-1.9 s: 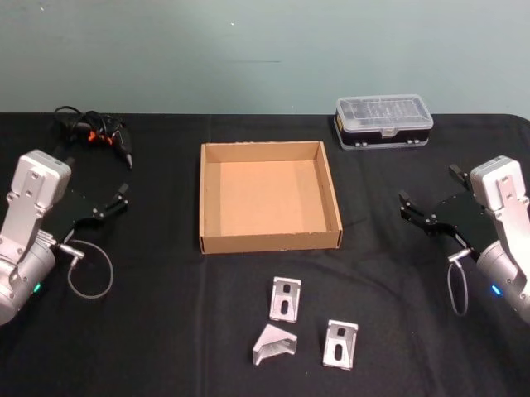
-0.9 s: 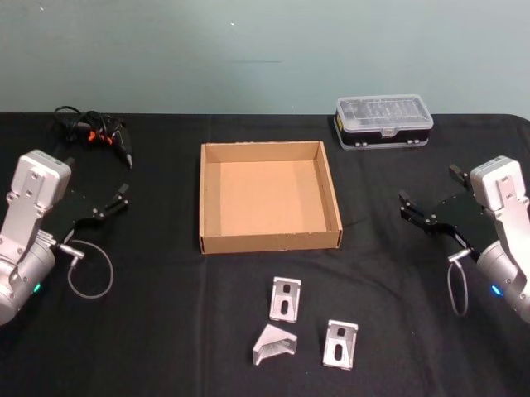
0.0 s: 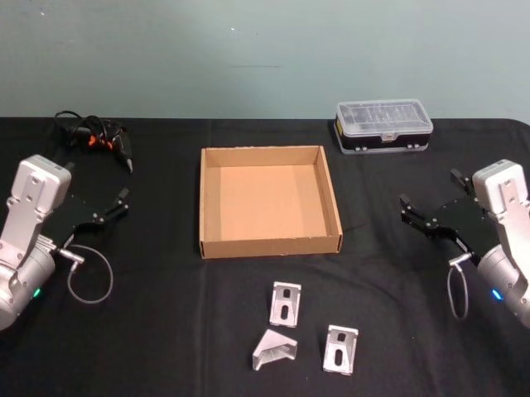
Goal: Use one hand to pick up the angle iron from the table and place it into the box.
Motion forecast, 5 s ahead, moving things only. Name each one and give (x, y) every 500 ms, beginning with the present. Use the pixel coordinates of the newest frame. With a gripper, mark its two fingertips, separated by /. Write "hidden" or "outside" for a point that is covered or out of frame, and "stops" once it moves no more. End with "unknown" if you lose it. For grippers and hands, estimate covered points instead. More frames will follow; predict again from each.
silver angle bracket: (340, 347) (340, 347) (340, 347) (340, 347) (340, 347) (340, 347) (340, 347) (340, 347) (340, 347) (338, 341) (337, 291)
robot's right gripper: (406, 196)/(453, 172) (398, 184)/(445, 156) (366, 230)/(397, 191) (347, 330)/(361, 282) (343, 347)/(357, 301) (339, 353)/(351, 307) (330, 353)/(343, 308) (332, 352)/(343, 313) (337, 338)/(342, 319) (341, 331)/(342, 326) (348, 270)/(350, 266)

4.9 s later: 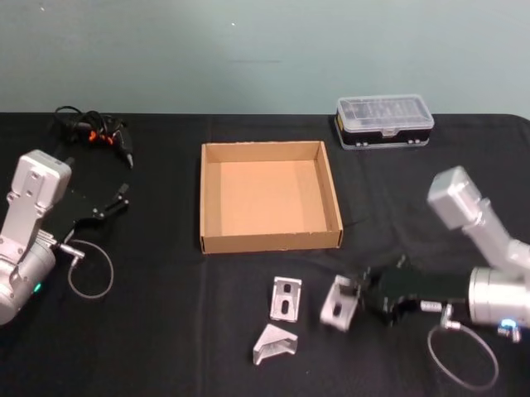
silver angle bracket: (340, 304) (325, 241) (312, 192) (303, 196) (304, 198) (306, 204) stops
robot's right gripper: (344, 294)/(346, 289) (345, 204)/(348, 200) (318, 180)/(321, 176) (310, 185)/(313, 182) (309, 187)/(313, 183) (300, 187)/(317, 170) (297, 185)/(330, 150) (299, 248)/(323, 201) (297, 342)/(311, 285) (296, 379)/(308, 321) (282, 375)/(296, 320)

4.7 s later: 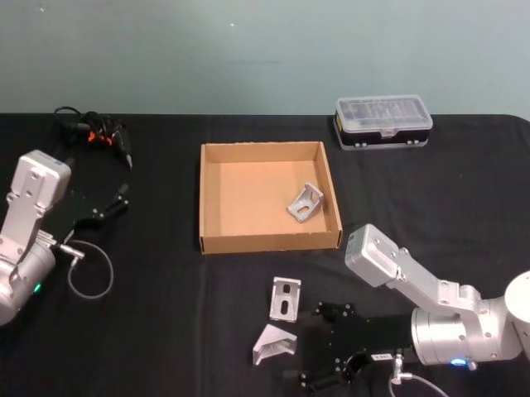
silver angle bracket: (274, 346) (274, 346) (274, 346) (274, 346) (274, 347) (278, 331) (289, 268) (290, 206) (280, 200) (273, 208) (269, 213)
robot's right gripper: (291, 379)/(303, 322) (278, 373)/(291, 318) (274, 372)/(288, 318) (272, 366)/(284, 323) (278, 352)/(283, 335) (282, 342)/(284, 337) (297, 269)/(299, 264) (303, 199)/(306, 195) (289, 198)/(291, 195) (280, 204)/(283, 201) (278, 212)/(284, 205)

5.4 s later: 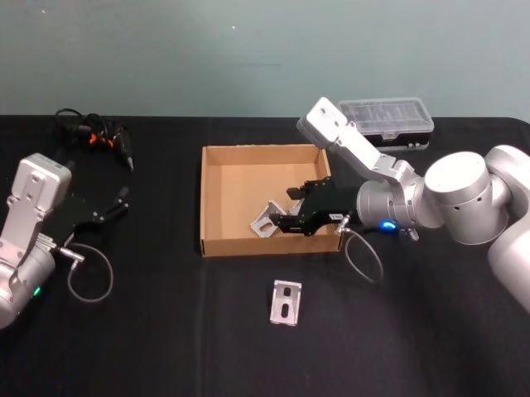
silver angle bracket: (285, 301) (285, 301) (285, 301) (285, 301) (285, 301) (285, 301) (285, 304) (284, 307) (282, 287) (270, 230) (248, 199)
robot's right gripper: (276, 216)/(290, 195) (276, 227)/(298, 184) (276, 276)/(290, 225) (280, 307)/(292, 257) (280, 309)/(293, 262) (280, 310)/(294, 264) (278, 306)/(288, 276) (282, 294)/(285, 285) (282, 286)/(283, 282) (278, 208)/(281, 204) (250, 183)/(253, 179)

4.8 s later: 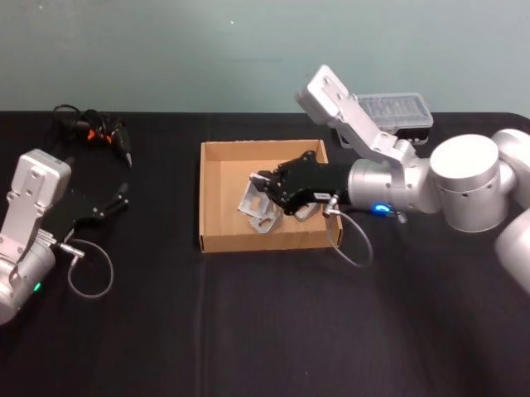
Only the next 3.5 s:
silver angle bracket: (256, 196) (237, 203) (229, 213) (229, 219) stops
robot's right gripper: (260, 186)/(263, 182) (239, 191)/(242, 187) (231, 202)/(234, 198) (230, 206)/(235, 198) (229, 195)/(247, 169) (277, 179)/(311, 142) (337, 177)/(379, 146) (353, 181)/(397, 153)

